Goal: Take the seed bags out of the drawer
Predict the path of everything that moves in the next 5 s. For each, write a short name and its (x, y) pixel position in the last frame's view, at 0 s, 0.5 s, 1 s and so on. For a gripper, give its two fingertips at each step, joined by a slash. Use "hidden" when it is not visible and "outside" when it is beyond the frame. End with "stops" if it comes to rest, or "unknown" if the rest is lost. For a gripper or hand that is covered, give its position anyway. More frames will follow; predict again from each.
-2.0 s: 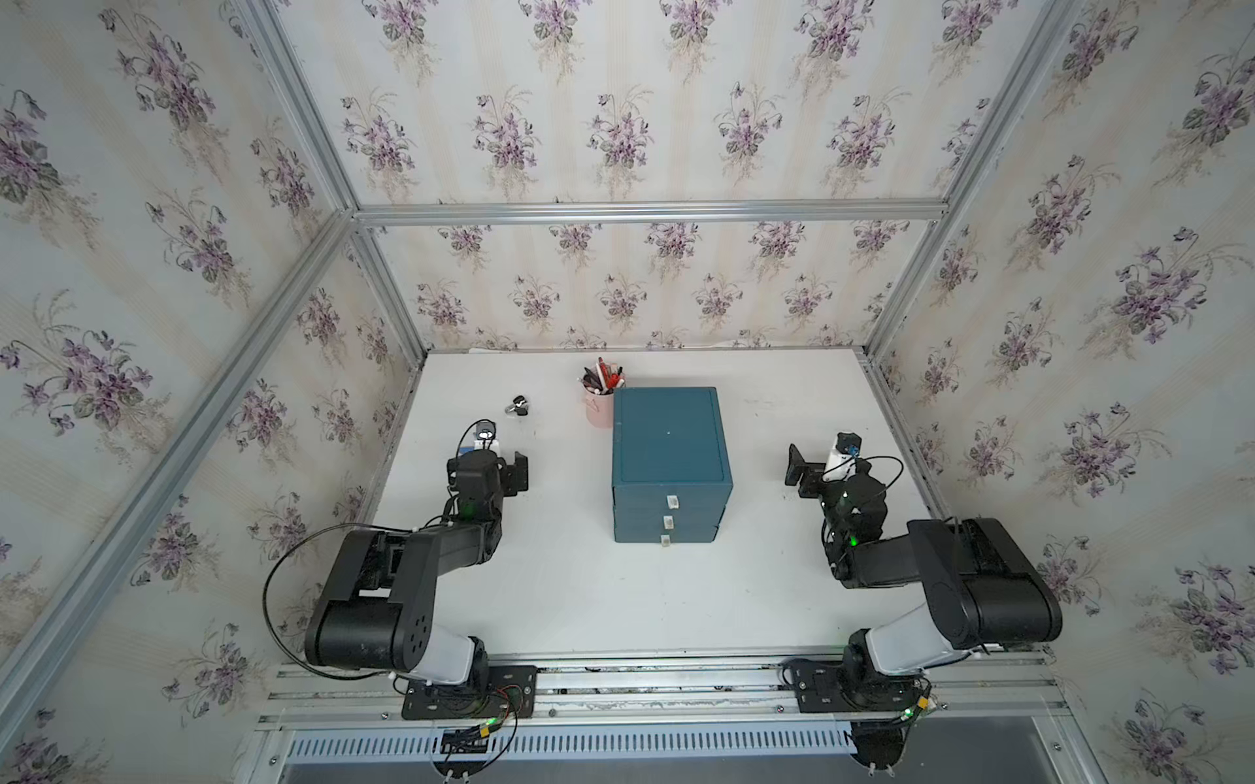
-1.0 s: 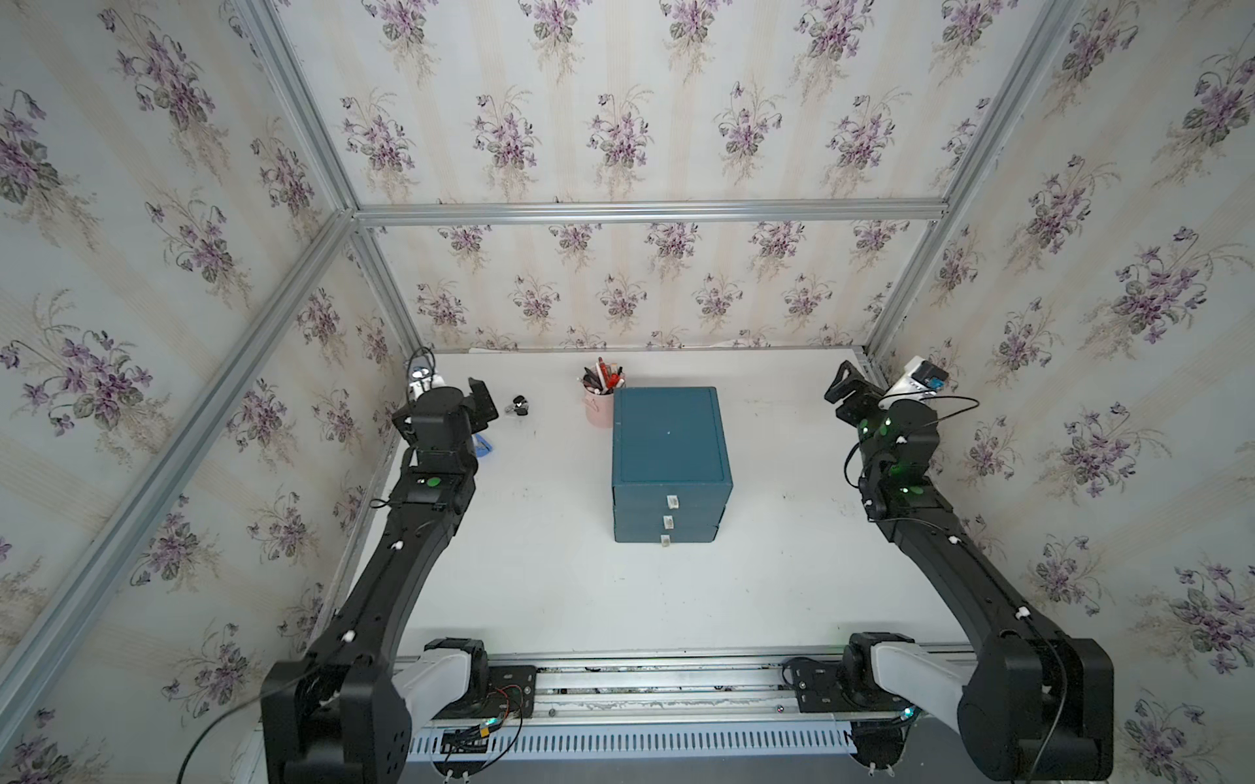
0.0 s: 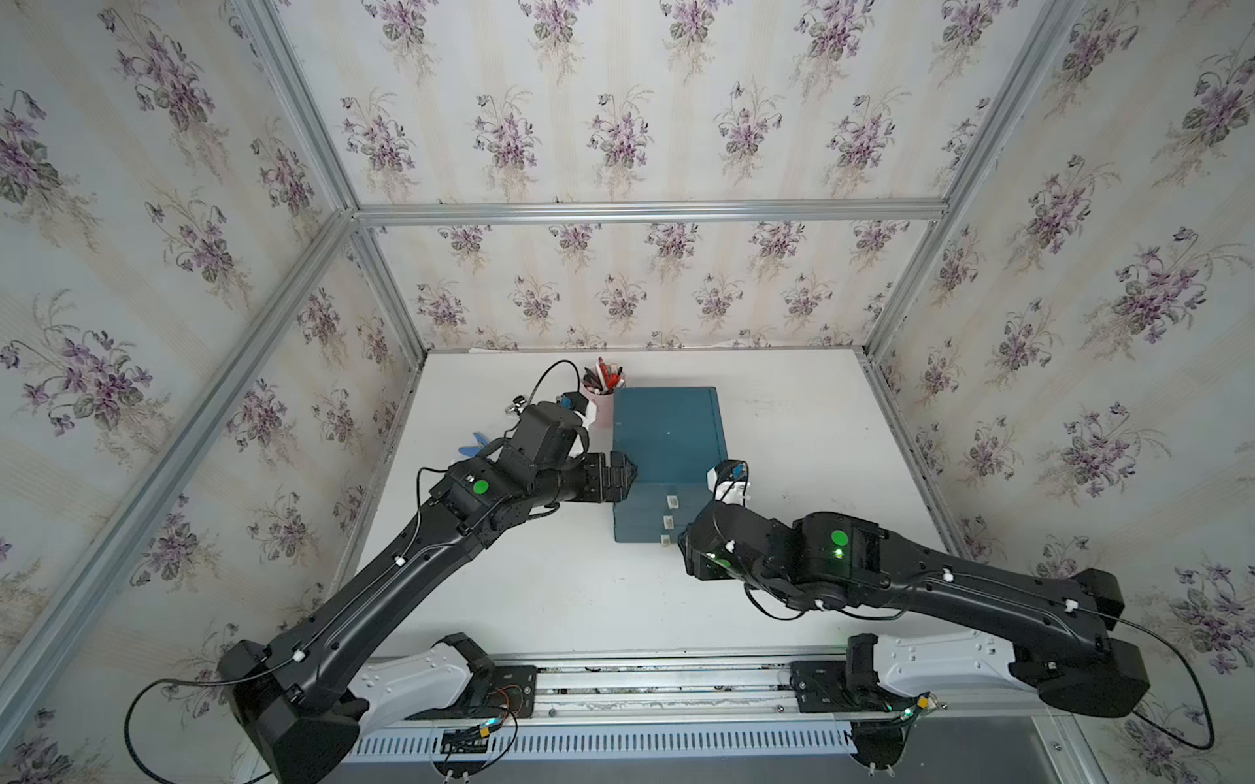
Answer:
teal top drawer: (669, 453) (669, 453) (669, 456) (672, 476) (677, 514) (680, 539) (675, 535) (675, 520) stops
orange flower seed bag: hidden hidden hidden (665, 479) (667, 513) (670, 535) (665, 533) (665, 520) stops
robot's left gripper: (589, 468)/(636, 469) (605, 476)/(640, 476) (610, 470)/(643, 470) stops
robot's right gripper: (680, 539)/(713, 537) (655, 509)/(680, 510) (668, 501)/(674, 501) (675, 536)/(678, 536) (684, 576)/(687, 576) (688, 600)/(694, 599) (675, 601)/(678, 600) (677, 583)/(681, 582) (662, 584)/(712, 572) (663, 510)/(713, 509) (660, 513)/(701, 513)

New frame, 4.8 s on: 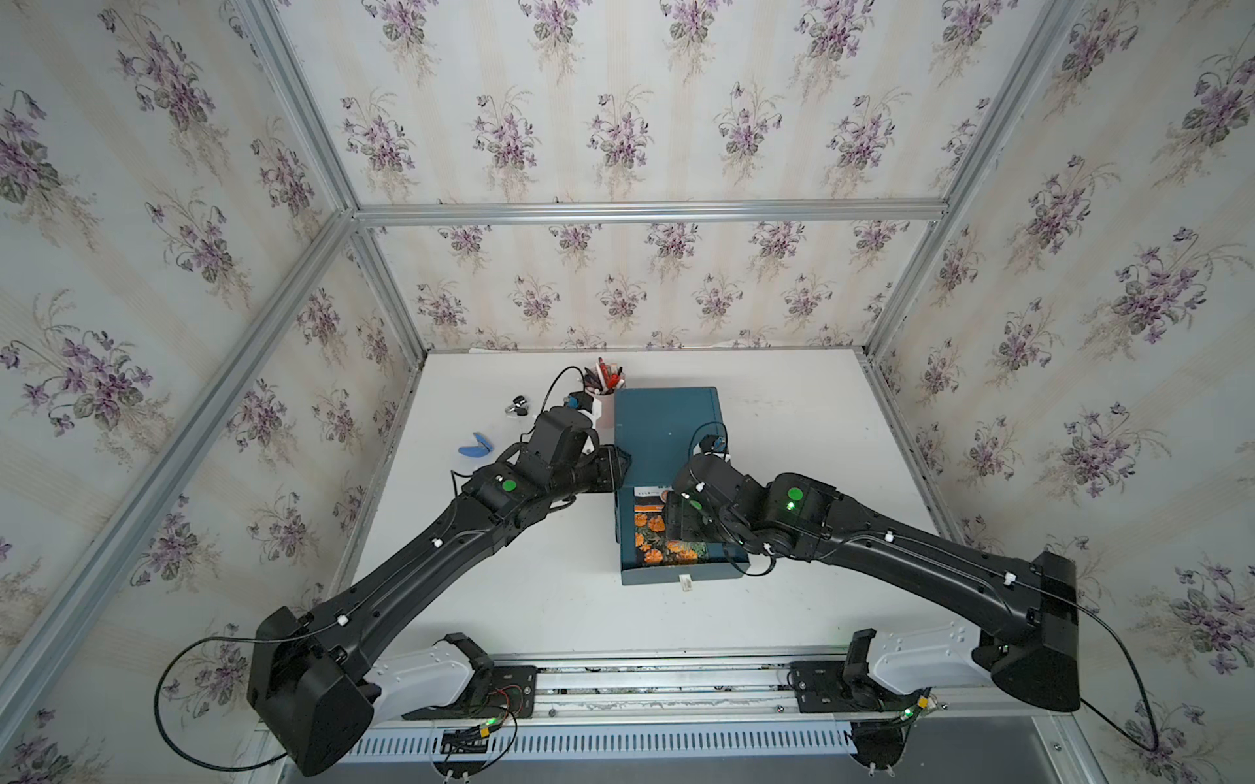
orange flower seed bag: (669, 521) (656, 521) (649, 524) (660, 528) (672, 525) (740, 465) (804, 492) stops
robot's right gripper: (664, 514)/(708, 514) (649, 506)/(681, 507) (670, 515)/(672, 515) (683, 507)/(684, 508) (691, 493)/(692, 493) (754, 448)/(756, 448) (855, 474)/(856, 475) (841, 490)/(842, 491) (816, 439)/(857, 466) (706, 602)/(738, 581) (682, 626)/(719, 612)

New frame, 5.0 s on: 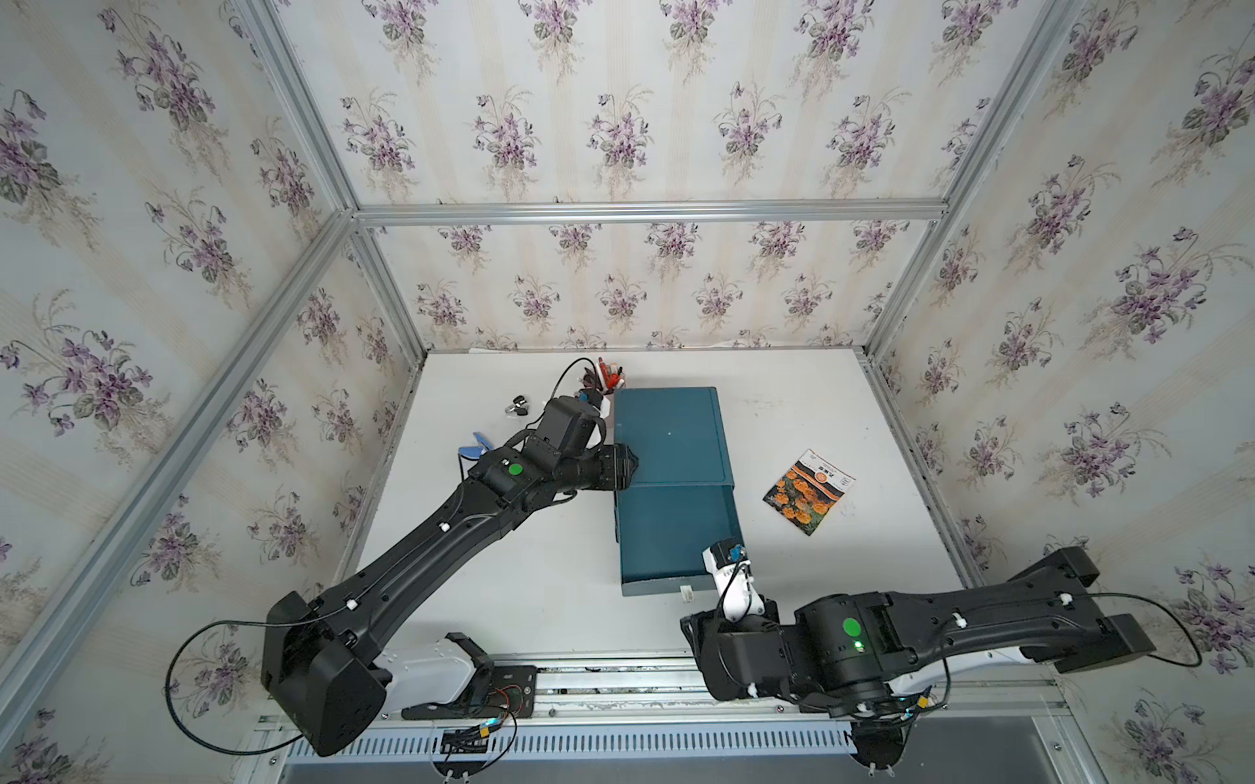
teal top drawer: (678, 531) (673, 490) (669, 456) stops
teal middle drawer: (671, 476) (670, 476) (669, 476) (669, 474) (669, 474) (669, 474) (668, 473) (666, 472) (665, 478) (665, 497) (673, 538)
pink flower seed bag: hidden hidden hidden hidden hidden hidden hidden hidden hidden (669, 500) (674, 539)
robot's right gripper: (682, 626)/(719, 612) (653, 556)/(673, 552) (658, 508)/(668, 507) (642, 510)/(670, 507) (669, 546)/(703, 545) (663, 537)/(678, 540) (668, 526)/(677, 529) (663, 517)/(670, 519) (671, 514)/(672, 515) (670, 549)/(671, 549) (685, 605)/(686, 605)

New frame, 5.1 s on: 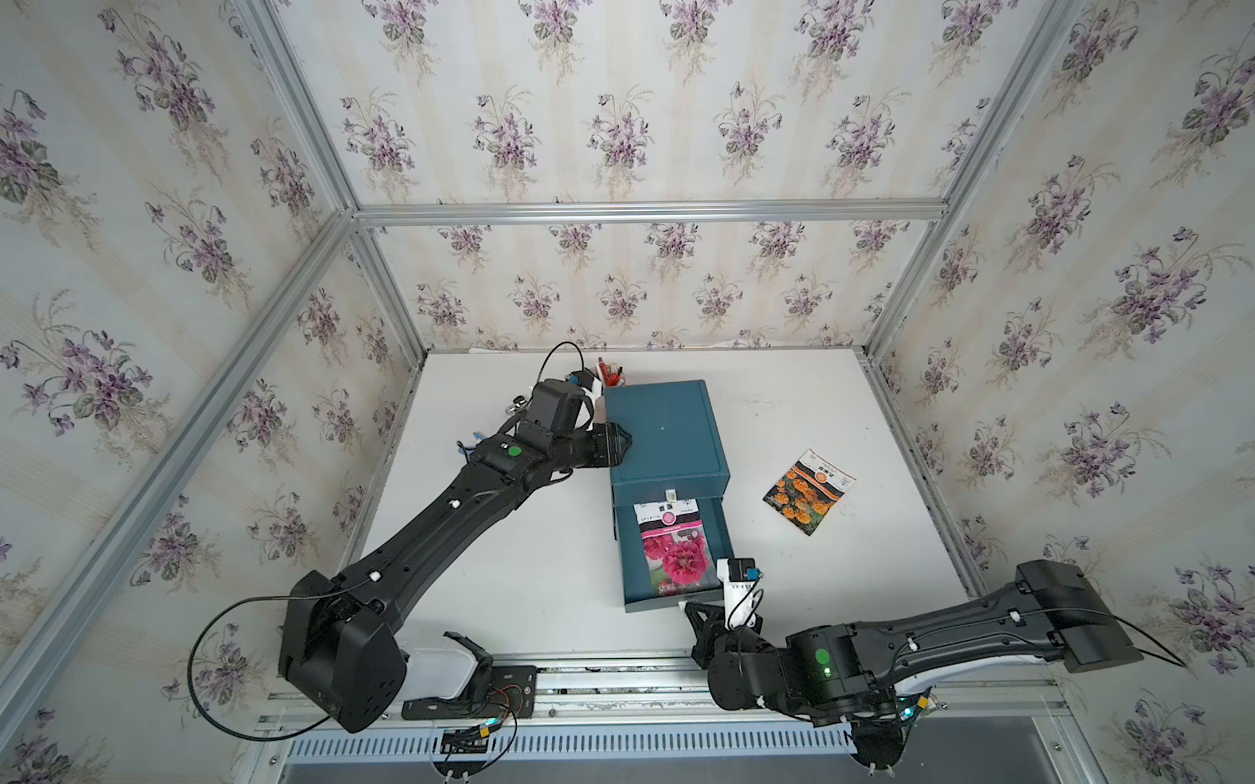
teal middle drawer: (675, 547) (669, 545) (673, 545) (671, 545) (667, 546) (662, 550) (652, 558) (667, 547) stops
robot's left gripper: (604, 441)/(629, 440) (602, 442)/(627, 441) (597, 447)/(624, 446) (589, 456)/(618, 455) (589, 468)/(621, 466) (592, 465)/(624, 463) (595, 462)/(626, 460) (587, 463)/(619, 461) (576, 468)/(611, 466) (589, 478)/(622, 474) (599, 476)/(629, 471)
robot's right gripper: (687, 607)/(688, 607) (675, 607)/(677, 607) (672, 599)/(716, 590) (683, 533)/(726, 532) (662, 528)/(703, 524) (645, 515)/(684, 512) (649, 534)/(690, 529) (658, 509)/(697, 507) (651, 533)/(697, 527) (650, 553)/(693, 550) (654, 544)/(697, 545)

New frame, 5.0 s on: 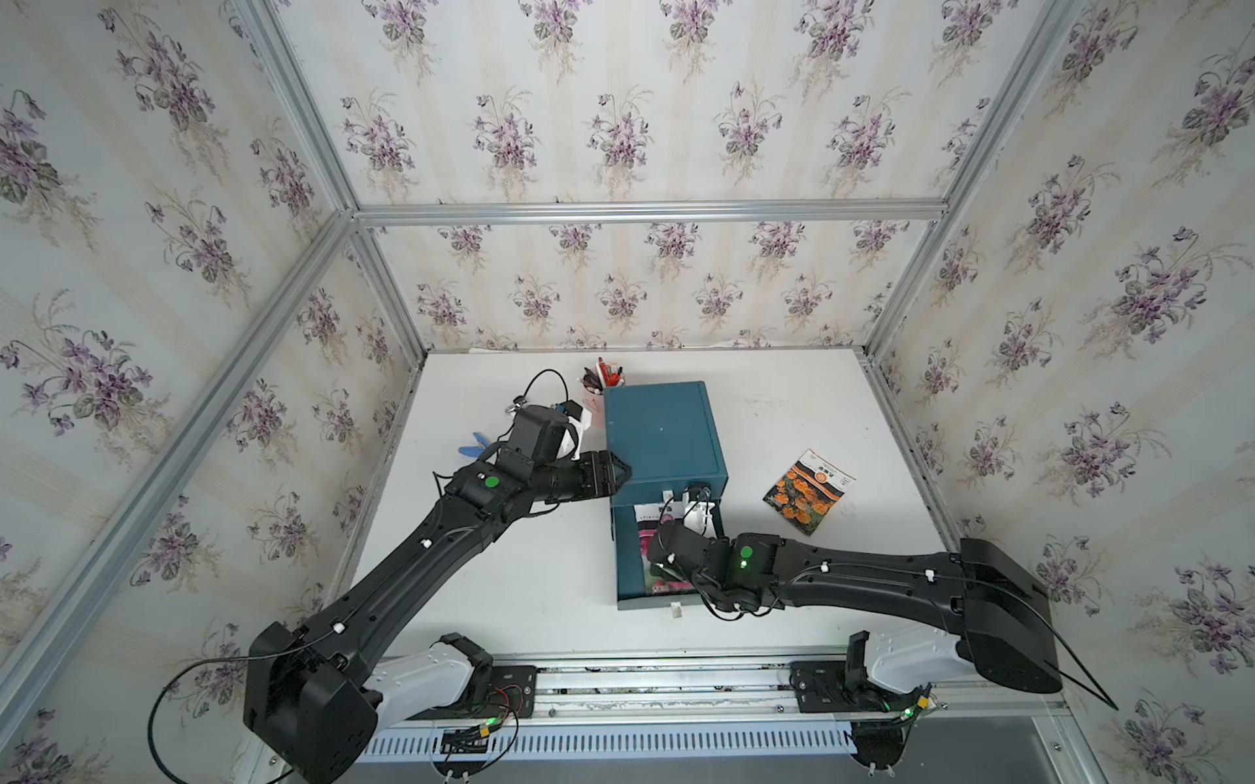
pink flower seed bag: (673, 547) (653, 541) (641, 537) (642, 536) (645, 531) (643, 533) (667, 529) (756, 522) (764, 542) stops
robot's right gripper: (654, 544)/(697, 545) (638, 539)/(673, 539) (649, 536)/(650, 536) (645, 523)/(680, 524) (648, 532)/(666, 532) (655, 523)/(656, 523) (676, 527)/(677, 527) (789, 523)/(790, 523) (795, 554)/(796, 555) (767, 520)/(809, 539) (682, 618)/(720, 602)

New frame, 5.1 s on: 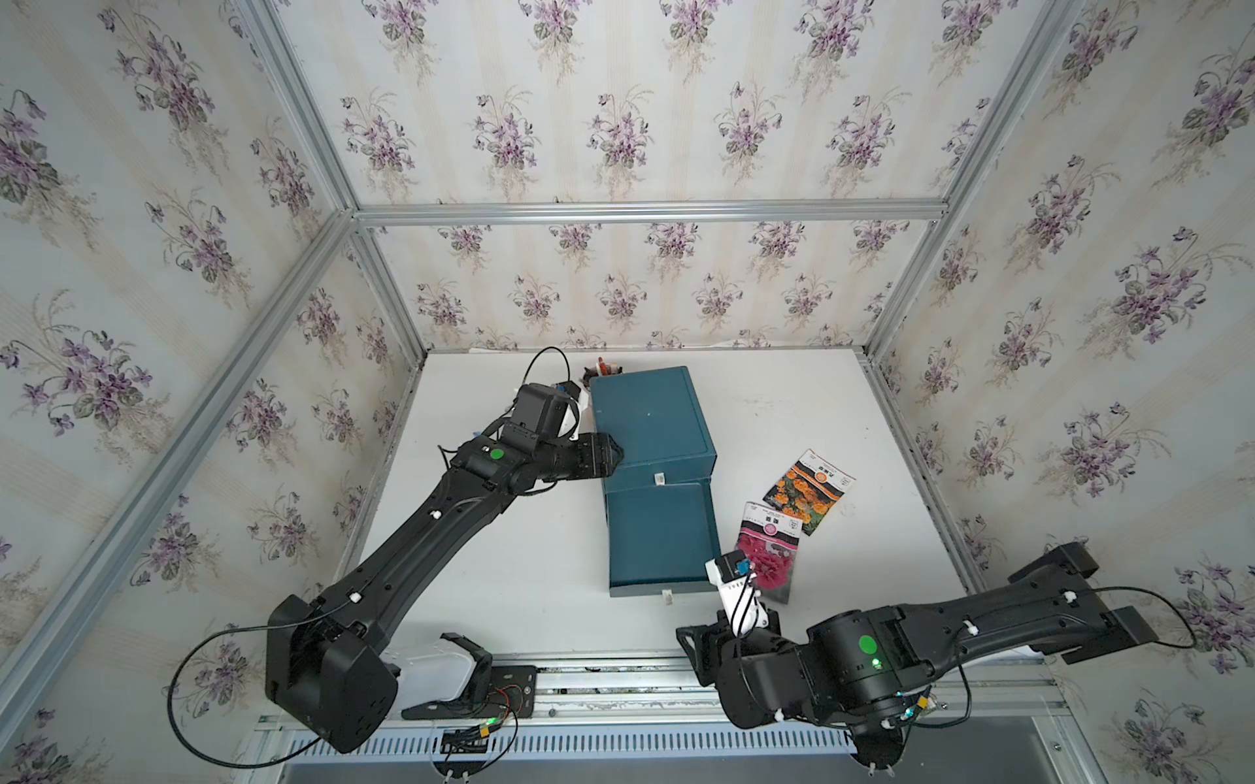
teal middle drawer: (663, 533) (663, 533) (659, 496) (653, 471) (658, 462) stops
robot's left gripper: (588, 455)/(621, 452) (594, 445)/(624, 443) (599, 440)/(624, 441) (605, 434)/(626, 437) (609, 436)/(630, 438) (608, 448)/(630, 450) stops
robot's right gripper: (679, 631)/(717, 614) (672, 606)/(690, 601) (667, 547)/(675, 546) (641, 516)/(642, 516) (652, 510)/(670, 509) (657, 501)/(688, 503) (667, 497)/(694, 500) (664, 489)/(684, 491) (650, 500)/(685, 499) (669, 559)/(707, 555) (679, 550)/(697, 557)

